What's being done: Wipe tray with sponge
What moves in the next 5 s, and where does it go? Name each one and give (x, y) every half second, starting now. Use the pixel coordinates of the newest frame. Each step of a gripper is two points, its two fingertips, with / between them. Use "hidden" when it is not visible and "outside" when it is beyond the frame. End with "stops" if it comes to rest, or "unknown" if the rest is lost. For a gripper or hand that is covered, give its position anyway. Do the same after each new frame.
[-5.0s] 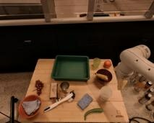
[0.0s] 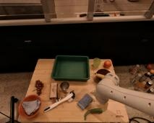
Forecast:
robot's right gripper: (103, 111)/(92, 95) (103, 111)/(90, 96) (102, 112)/(89, 97) (101, 113)/(88, 98) (97, 109)/(83, 96) (93, 109)/(79, 96) (90, 109)/(77, 97) (90, 108)/(79, 98) (87, 105)/(83, 101) (85, 103)/(84, 102) (85, 101)/(84, 101)

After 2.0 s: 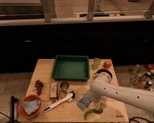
blue sponge: (85, 101) (85, 101) (85, 101) (85, 102) (85, 102) (85, 102) (85, 101) (85, 98) (85, 95) (84, 92) (84, 89)
robot's right gripper: (97, 109)/(83, 96) (93, 109)/(79, 96) (90, 109)/(77, 97) (90, 108)/(79, 98) (87, 105)/(83, 101) (85, 103)/(84, 102) (85, 101)/(84, 101) (85, 99)/(83, 98) (86, 98)/(81, 93) (86, 94)/(83, 90) (86, 88)/(84, 85)

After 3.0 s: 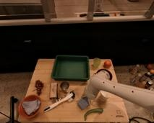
blue sponge: (85, 101) (85, 98) (85, 95) (84, 92) (84, 89) (83, 86) (83, 82) (83, 79) (82, 76) (82, 73) (82, 70)
robot's right gripper: (85, 101)/(84, 101) (85, 99)/(83, 98) (86, 98)/(81, 93) (86, 94)/(83, 90) (86, 88)/(84, 85) (88, 83)/(86, 81) (88, 79)/(87, 78) (86, 75)/(85, 74) (84, 72)/(83, 72) (82, 70)/(81, 70) (81, 70)/(80, 69)

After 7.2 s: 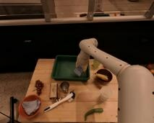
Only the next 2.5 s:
blue sponge: (80, 70) (80, 70) (80, 70) (78, 70) (77, 71) (76, 72)
robot's right gripper: (79, 70)/(78, 70) (79, 70)/(78, 69) (79, 70)/(78, 69) (78, 69)/(77, 69) (75, 70)/(75, 70) (76, 72)/(75, 72)

